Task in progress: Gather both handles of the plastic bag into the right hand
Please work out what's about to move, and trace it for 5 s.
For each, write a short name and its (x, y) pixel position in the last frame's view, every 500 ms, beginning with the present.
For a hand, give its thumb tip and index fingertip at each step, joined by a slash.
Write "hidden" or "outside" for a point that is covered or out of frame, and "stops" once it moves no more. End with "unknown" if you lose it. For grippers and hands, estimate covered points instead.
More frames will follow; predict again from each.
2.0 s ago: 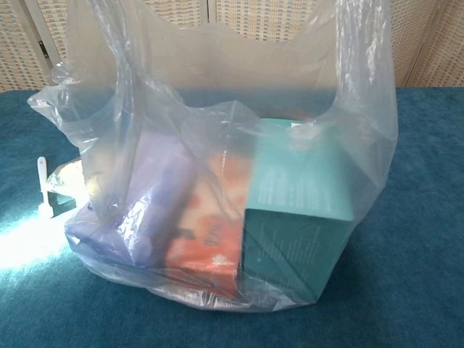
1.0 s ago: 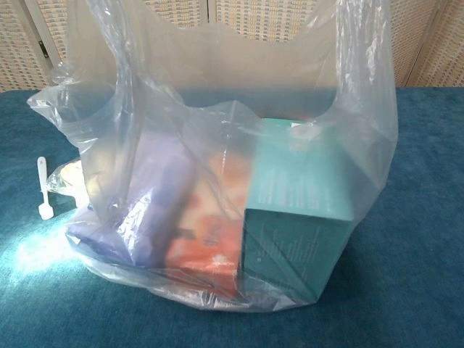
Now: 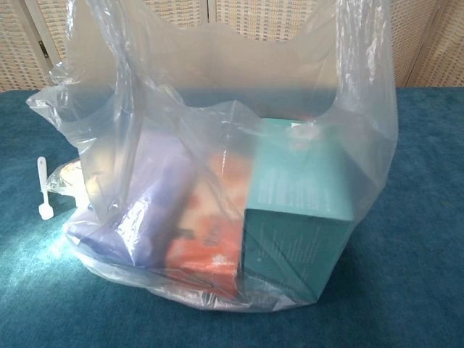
clear plastic bag: (223, 154) (223, 154) (224, 153) (223, 152) (212, 151) (215, 151) (209, 151) (202, 152) (203, 152) (201, 150) (185, 149)
teal box: (296, 207) (296, 207) (296, 207) (296, 207) (289, 207) (291, 207) (290, 207) (290, 207) (289, 207) (283, 207) (278, 208)
orange packet: (212, 225) (212, 225) (212, 225) (212, 225) (207, 226) (208, 226) (208, 226) (208, 226) (207, 226) (202, 226) (199, 226)
right robot hand: outside outside outside outside (463, 134)/(455, 20) (463, 130)/(343, 20) (370, 129)/(274, 17) (299, 90)/(225, 10) (287, 24)/(227, 9) (346, 16)/(279, 0) (326, 74)/(197, 0)

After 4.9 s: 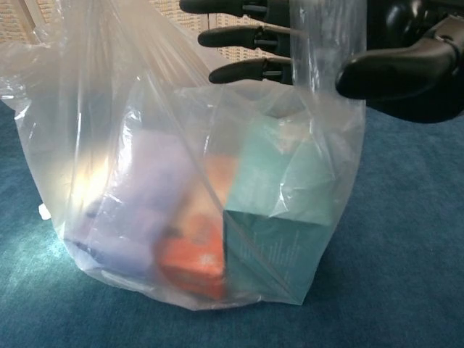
clear plastic bag: (187, 149) (178, 148) (172, 149) (175, 148) (178, 146) (179, 146) (181, 147) (183, 150) (184, 155) (186, 163) (188, 166)
teal box: (279, 208) (275, 207) (264, 205) (268, 204) (270, 203) (272, 203) (266, 203) (259, 204) (251, 207) (249, 210) (251, 212)
orange packet: (199, 226) (198, 226) (194, 225) (196, 225) (197, 225) (197, 225) (194, 225) (190, 225) (185, 226) stops
purple packet: (132, 204) (131, 205) (127, 204) (129, 204) (132, 205) (133, 206) (131, 205) (128, 204) (124, 202) (122, 200) (121, 198)
right robot hand: (339, 81)/(199, 0) (277, 46)/(185, 0) (215, 28)/(154, 0) (229, 26)/(167, 0) (258, 14)/(186, 0) (256, 14)/(184, 0) (223, 9)/(166, 0) (190, 5)/(146, 0) (151, 4)/(119, 0) (130, 8)/(96, 0) (128, 2)/(108, 0)

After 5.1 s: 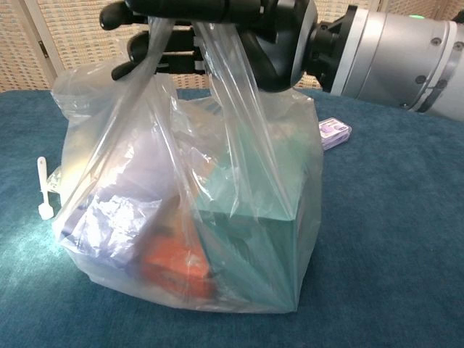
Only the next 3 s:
clear plastic bag: (188, 167) (193, 165) (193, 158) (194, 147) (199, 131) (179, 110) (165, 100)
teal box: (252, 212) (257, 213) (255, 207) (258, 184) (266, 164) (241, 148) (228, 136)
orange packet: (182, 228) (183, 228) (183, 226) (194, 215) (210, 203) (177, 188) (161, 181)
purple packet: (121, 198) (122, 198) (123, 198) (133, 200) (146, 196) (119, 166) (99, 153)
right robot hand: (128, 0)/(112, 0) (167, 0)/(149, 0) (185, 0)/(164, 0) (182, 0)/(164, 0) (170, 0)/(152, 0) outside outside

